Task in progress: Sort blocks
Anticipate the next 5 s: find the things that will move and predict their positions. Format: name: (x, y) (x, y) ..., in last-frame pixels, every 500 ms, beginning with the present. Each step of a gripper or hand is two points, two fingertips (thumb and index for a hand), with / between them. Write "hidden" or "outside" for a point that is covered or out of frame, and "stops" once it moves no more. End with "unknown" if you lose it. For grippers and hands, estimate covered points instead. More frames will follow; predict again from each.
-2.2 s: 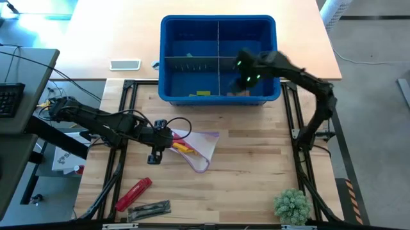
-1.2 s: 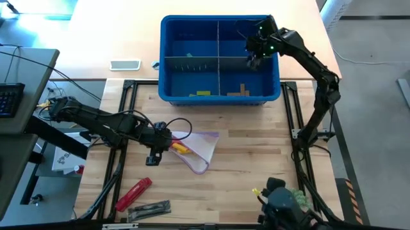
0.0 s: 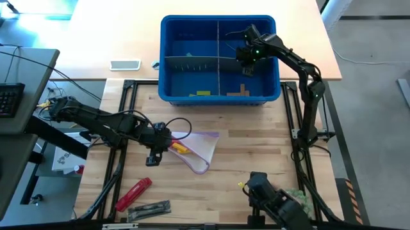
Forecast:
grey slotted divider: (218, 64) (218, 54) (220, 40) (221, 38) (252, 61) (253, 108) (261, 157) (253, 164) (236, 166) (223, 169) (223, 183)
human hand: (263, 200)/(245, 188) (274, 203)/(254, 194) (289, 212)/(270, 207) outside outside outside outside outside outside outside outside
robot's left gripper: (167, 150)/(167, 150) (167, 151)/(167, 151) (167, 150)/(167, 150) (167, 150)/(167, 150) (168, 148)/(168, 148) (169, 146)/(169, 146) (169, 147)/(169, 147) (169, 147)/(169, 147) (169, 146)/(169, 146) (168, 139)/(168, 139) (168, 131)/(168, 131)
robot's right gripper: (240, 67)/(240, 66) (243, 56)/(243, 56) (248, 46)/(248, 46) (248, 46)/(248, 46) (266, 76)/(266, 76) (281, 120)/(281, 120) (288, 155)/(288, 155) (280, 154)/(280, 154) (263, 153)/(263, 153) (252, 156)/(252, 156) (255, 151)/(254, 145)

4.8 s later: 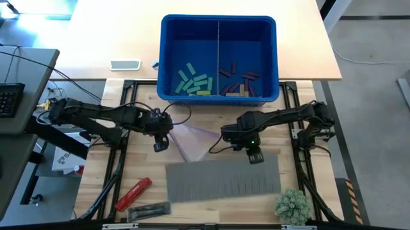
grey slotted divider: (223, 178) (223, 190) (224, 192) (224, 192) (224, 192) (224, 192) (224, 192) (223, 192) (222, 190) (220, 188) (219, 186)
black plastic packet: (149, 211) (151, 218) (152, 220) (152, 220) (152, 220) (152, 220) (152, 220) (151, 219) (149, 215) (147, 212) (145, 209)
robot's right gripper: (254, 155)/(253, 151) (246, 152)/(245, 146) (233, 171)/(230, 165) (210, 184)/(206, 178) (195, 192)/(191, 186) (166, 211)/(163, 205) (173, 227)/(169, 221) (174, 225)/(169, 220) (165, 213)/(160, 208) (170, 225)/(166, 220) (159, 197)/(157, 190)

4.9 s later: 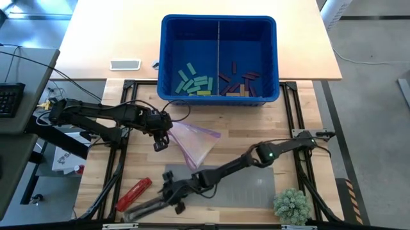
clear zip bag: (193, 142) (194, 140) (195, 140) (194, 146) (193, 151) (193, 151) (192, 150) (189, 149) (187, 147) stops
robot's left gripper: (166, 134)/(166, 134) (169, 132)/(169, 132) (181, 133)/(181, 133) (179, 149)/(179, 149) (180, 148)/(180, 148) (189, 153)/(189, 157) (177, 153)/(178, 160) (173, 145)/(174, 153) (179, 135)/(183, 142) (189, 132)/(194, 138) (179, 132)/(179, 133)
robot's right gripper: (160, 201)/(158, 195) (167, 179)/(165, 171) (188, 160)/(190, 152) (202, 162)/(205, 156) (215, 164)/(215, 157) (220, 172)/(221, 165) (219, 159)/(221, 151) (204, 139)/(204, 138) (198, 128)/(198, 128) (201, 128)/(201, 128) (201, 135)/(201, 135)

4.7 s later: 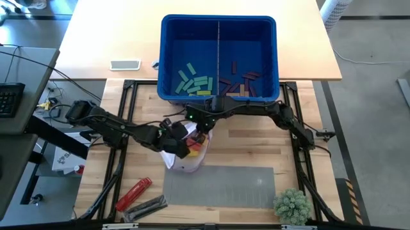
human hand: outside outside outside outside (272, 201)/(266, 186) (265, 201)/(263, 186) (253, 200)/(256, 187) (243, 199)/(250, 188) (239, 200)/(247, 189) stops
robot's left gripper: (184, 131)/(188, 138) (181, 131)/(181, 131) (182, 131)/(182, 131) (180, 133)/(180, 133) (179, 129)/(179, 129) (178, 128)/(178, 128) stops
robot's right gripper: (201, 130)/(201, 130) (202, 139)/(202, 138) (209, 124)/(210, 120) (231, 81)/(234, 77) (247, 61)/(250, 57) (249, 64)/(253, 60) (242, 70)/(247, 65) (231, 75)/(238, 74) (230, 72)/(238, 72) (231, 77)/(237, 76) (233, 77)/(236, 77)

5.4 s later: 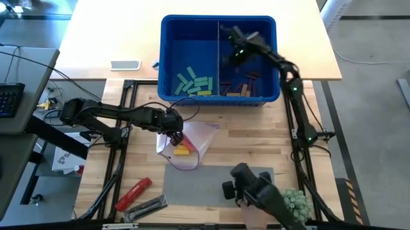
purple block: hidden (219, 77) hidden hidden hidden hidden hidden hidden (206, 146) (206, 146) (203, 149)
human hand: (240, 201)/(248, 188) outside outside outside outside outside outside outside outside (275, 225)/(268, 213) (269, 212)/(266, 198)
robot's left gripper: (175, 127)/(175, 127) (175, 128)/(175, 128) (176, 128)/(176, 128) (176, 129)/(176, 129) (176, 136)/(176, 136) (175, 139)/(175, 139) (181, 150)/(181, 150) (186, 145)/(186, 145) (188, 144)/(188, 144) (189, 143)/(189, 143) (184, 146)/(184, 146)
robot's right gripper: (232, 66)/(236, 66) (228, 62)/(231, 59) (211, 116)/(210, 112) (189, 168)/(188, 162) (182, 160)/(181, 156) (196, 158)/(195, 152) (206, 138)/(205, 131) (208, 159)/(206, 151) (228, 123)/(231, 115) (247, 84)/(251, 78) (246, 69)/(249, 65)

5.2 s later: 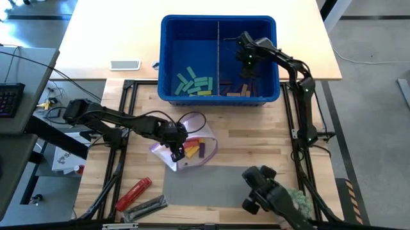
clear zip bag: (186, 144) (186, 144) (186, 144) (186, 144) (186, 144) (186, 144) (186, 144) (187, 144) (190, 142) (193, 141) (195, 141)
purple block: (202, 150) (202, 150) (202, 150) (202, 150) (202, 150) (202, 150) (202, 150) (203, 150) (206, 148) (209, 147) (213, 146)
purple block: (254, 74) (253, 75) (251, 75) (248, 76) (245, 77) (244, 78) (245, 78) (243, 85) (236, 101) (230, 118) (222, 139)
human hand: (265, 206)/(265, 190) (262, 207)/(262, 191) (260, 207)/(260, 191) (258, 206)/(258, 190) (256, 205)/(256, 190) (259, 206)/(259, 191) (260, 205)/(260, 190) (261, 204)/(261, 189) outside outside outside
robot's left gripper: (182, 146)/(182, 146) (182, 146)/(182, 146) (182, 147)/(182, 147) (182, 148)/(182, 148) (182, 148)/(182, 148) (182, 148)/(182, 148) (182, 147)/(182, 147) (185, 145)/(185, 145) (188, 143)/(188, 143) (191, 143)/(191, 143) (195, 145)/(195, 145)
robot's right gripper: (245, 71)/(247, 67) (247, 77)/(250, 72) (237, 73)/(239, 68) (239, 74)/(241, 70) (238, 75)/(240, 70) (242, 78)/(244, 73) (244, 76)/(246, 73) (242, 66)/(243, 65) (230, 65)/(230, 64) (228, 115)/(227, 113) (219, 151)/(218, 149)

